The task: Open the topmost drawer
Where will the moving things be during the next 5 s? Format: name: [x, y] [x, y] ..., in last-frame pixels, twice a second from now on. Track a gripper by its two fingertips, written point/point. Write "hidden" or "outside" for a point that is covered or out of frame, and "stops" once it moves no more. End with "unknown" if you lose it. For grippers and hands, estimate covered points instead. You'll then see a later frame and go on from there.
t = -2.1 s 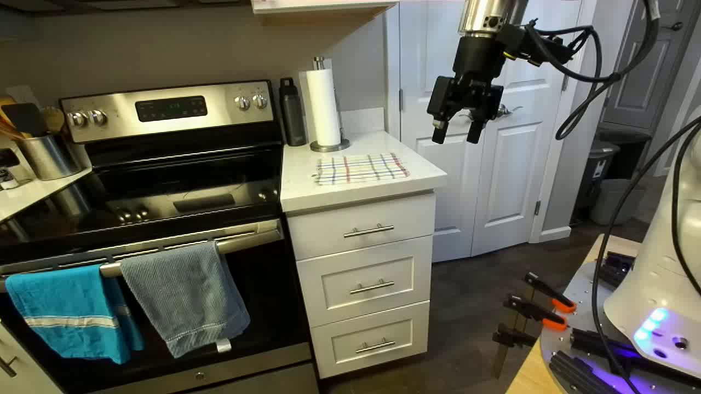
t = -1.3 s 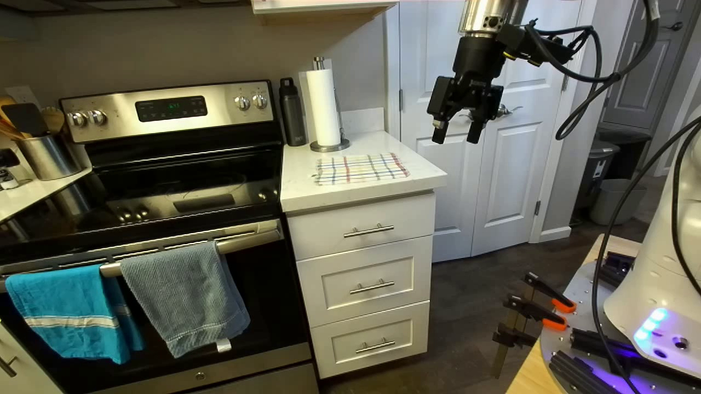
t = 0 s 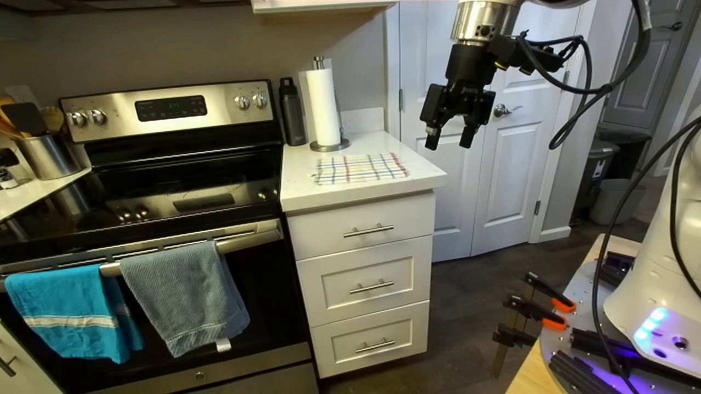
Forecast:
gripper: [464, 148]/[432, 150] [464, 148]/[432, 150] [440, 168]/[409, 172] [407, 198]/[374, 202] [389, 203]/[356, 203] [394, 199]/[362, 199] [394, 199]/[361, 200] [394, 199]/[361, 200] [387, 200]/[355, 203] [370, 224]/[342, 233] [357, 237]/[332, 249]

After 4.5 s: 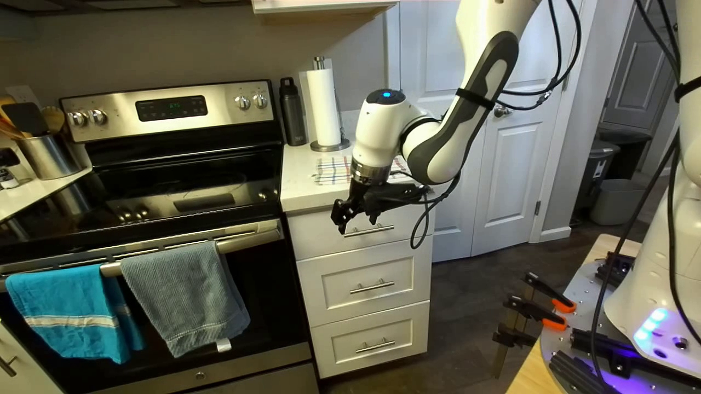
gripper: [371, 223]/[343, 231] [358, 237]/[332, 249] [348, 230]/[326, 246] [356, 242]/[340, 265] [353, 239]/[346, 267] [346, 227]/[345, 256] [348, 223]/[348, 252] [351, 227]/[351, 254] [349, 232]/[346, 259] [348, 237]/[342, 262] [347, 236]/[339, 262]

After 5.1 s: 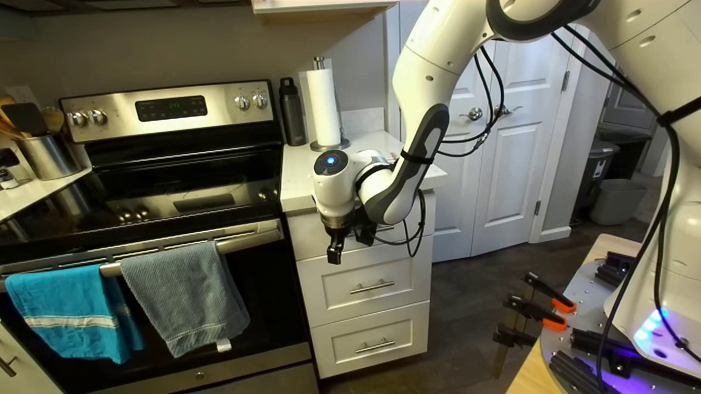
white drawer with flat front: [363, 224] [363, 225] [363, 225] [363, 226] [364, 229] [370, 242] [374, 250] stops
gripper: [346, 236]/[338, 261] [343, 235]/[334, 260] [344, 236]/[331, 259] [344, 237]/[330, 260] [345, 241]/[332, 266] [350, 260]/[338, 288] [355, 276]/[342, 309] [355, 276]/[342, 309] [355, 275]/[342, 307] [355, 275]/[342, 307] [341, 276]/[330, 312]

